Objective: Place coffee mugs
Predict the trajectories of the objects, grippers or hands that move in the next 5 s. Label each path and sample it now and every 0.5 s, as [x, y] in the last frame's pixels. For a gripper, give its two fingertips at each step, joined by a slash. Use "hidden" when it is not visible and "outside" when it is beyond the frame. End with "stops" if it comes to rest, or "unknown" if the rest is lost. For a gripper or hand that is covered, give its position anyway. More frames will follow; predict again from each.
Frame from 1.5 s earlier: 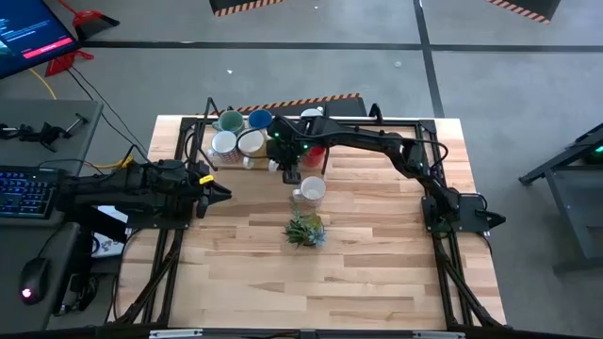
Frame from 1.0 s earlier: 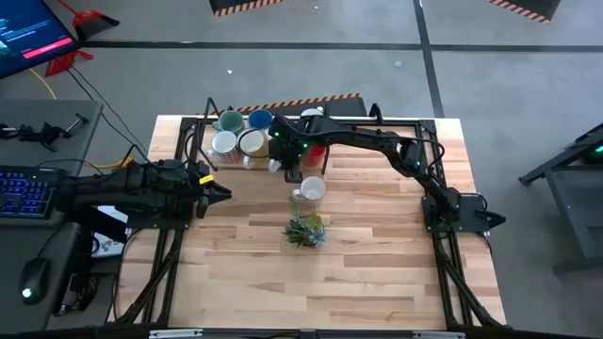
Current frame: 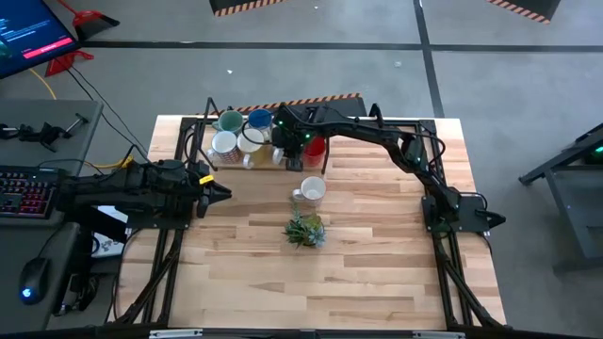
robot's right gripper: [284, 156]/[284, 151] [284, 153]/[284, 149] [283, 157]/[283, 153] [281, 154]/[281, 151] [283, 148]/[283, 146] [286, 142]/[286, 140] [286, 139]/[287, 137] [285, 140]/[285, 139] [285, 146]/[286, 144] [283, 146]/[284, 144] [282, 142]/[282, 140]

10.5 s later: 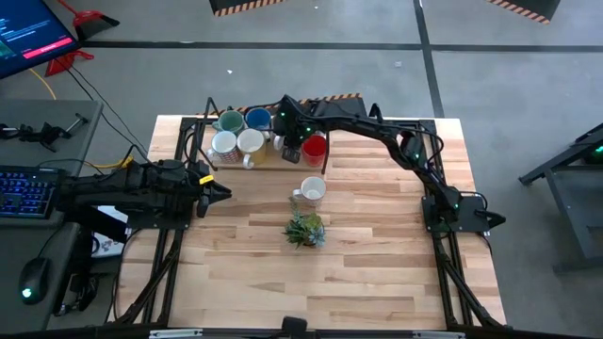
robot's left gripper: [231, 192]/[231, 195] [231, 192]/[231, 195] [231, 192]/[231, 195] [231, 192]/[231, 195] [231, 192]/[231, 195] [231, 192]/[231, 195] [231, 192]/[231, 195] [231, 191]/[232, 194] [248, 185]/[248, 189] [253, 201]/[252, 206] [227, 197]/[226, 201]
robot's right gripper: [285, 144]/[285, 144] [292, 145]/[292, 144] [332, 156]/[332, 155] [362, 178]/[362, 177] [336, 183]/[337, 183] [326, 183]/[326, 182] [320, 195]/[320, 187] [319, 200]/[318, 191] [319, 197]/[318, 189] [314, 202]/[312, 194] [317, 202]/[316, 195]

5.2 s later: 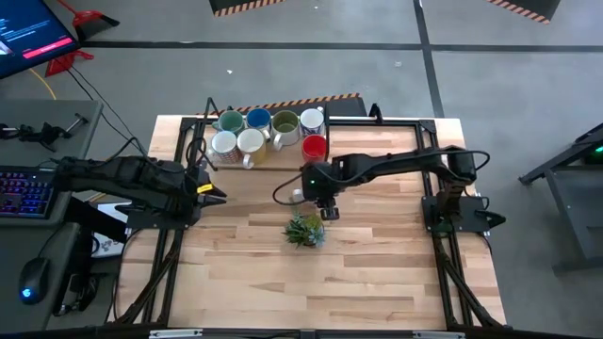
white patterned mug: [311, 191] [309, 190] [298, 176] [285, 159] [285, 156] [285, 152] stops
robot's right gripper: [315, 203]/[314, 195] [312, 203]/[311, 197] [301, 192]/[301, 192] [284, 167]/[284, 166] [287, 166]/[287, 166] [290, 164]/[290, 164] [288, 162]/[288, 162] [288, 161]/[288, 161] [288, 162]/[287, 159] [288, 159]/[287, 155] [285, 157]/[283, 153]

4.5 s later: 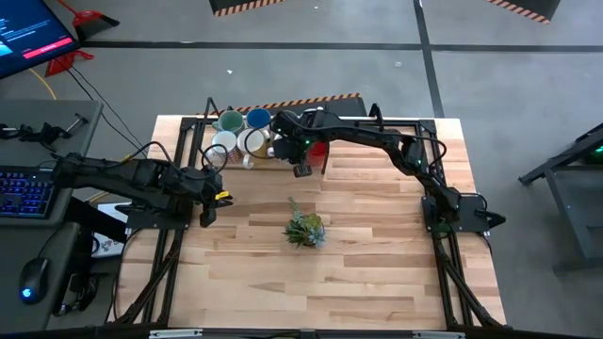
robot's right gripper: [288, 159]/[287, 155] [285, 157]/[283, 153] [287, 157]/[285, 151] [297, 158]/[296, 150] [342, 171]/[342, 164] [358, 200]/[358, 194] [362, 221]/[359, 214] [378, 243]/[372, 236] [373, 238]/[369, 231] [371, 232]/[367, 225] [383, 221]/[379, 214]

